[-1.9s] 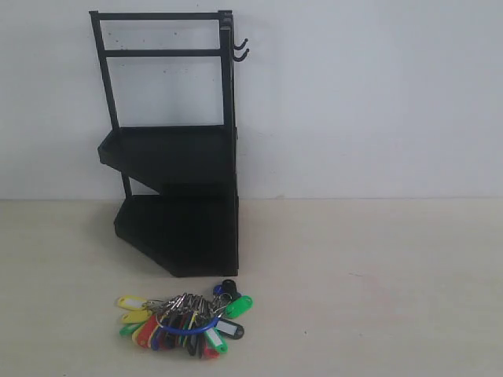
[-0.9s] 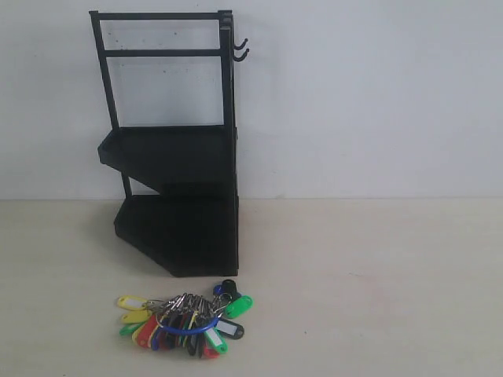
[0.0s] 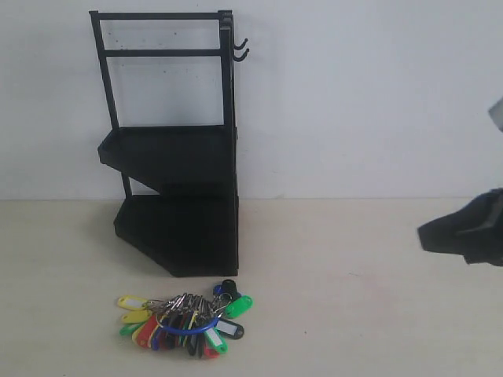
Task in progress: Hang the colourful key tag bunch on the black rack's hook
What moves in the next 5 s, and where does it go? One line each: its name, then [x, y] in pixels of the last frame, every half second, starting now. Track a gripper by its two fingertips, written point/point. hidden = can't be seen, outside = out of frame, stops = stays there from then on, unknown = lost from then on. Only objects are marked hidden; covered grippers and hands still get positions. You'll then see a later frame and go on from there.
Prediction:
colourful key tag bunch: [186, 320] [186, 320] [186, 320] [186, 320] [186, 320] [198, 241] [210, 161] [281, 109] [340, 74] [348, 69] [323, 82]
robot's right gripper: [430, 233]/[430, 233] [274, 249]/[274, 249] [231, 309]/[231, 303] [195, 329]/[193, 295] [188, 349]/[188, 315] [190, 343]/[191, 337] [163, 89]/[167, 87] [270, 49]/[274, 47] [331, 13]/[335, 11] outside [301, 28]/[305, 27]

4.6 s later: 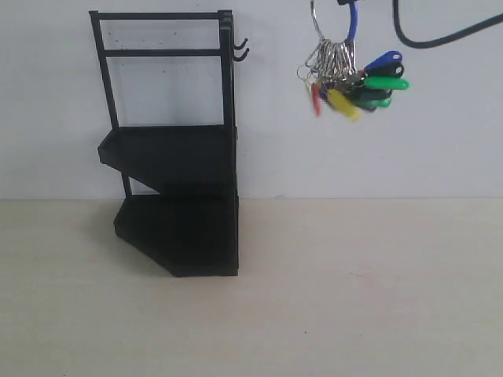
colourful key tag bunch: [350, 68] [317, 85] [284, 103] [272, 108] [267, 100] [256, 99] [252, 102] [250, 105] [249, 114] [249, 128] [243, 128]
robot's right gripper: outside [289, 37]/[293, 36] [280, 39]/[284, 38] [280, 48]/[283, 47] [276, 36]/[280, 35] [266, 37]/[269, 36] [259, 40]/[263, 39] [256, 43]/[259, 42] [254, 50]/[258, 50] [243, 65]/[272, 61] [309, 93]/[309, 93]

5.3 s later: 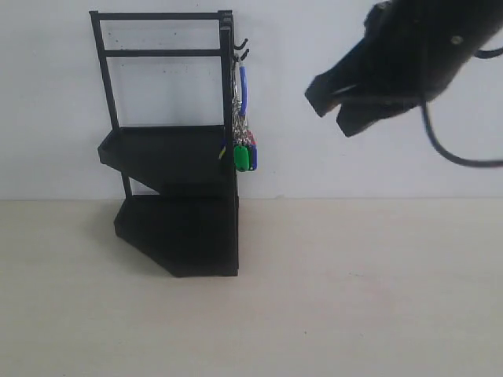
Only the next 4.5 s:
robot's right gripper: [342, 124]/[342, 124] [465, 234]/[465, 234] outside outside stops

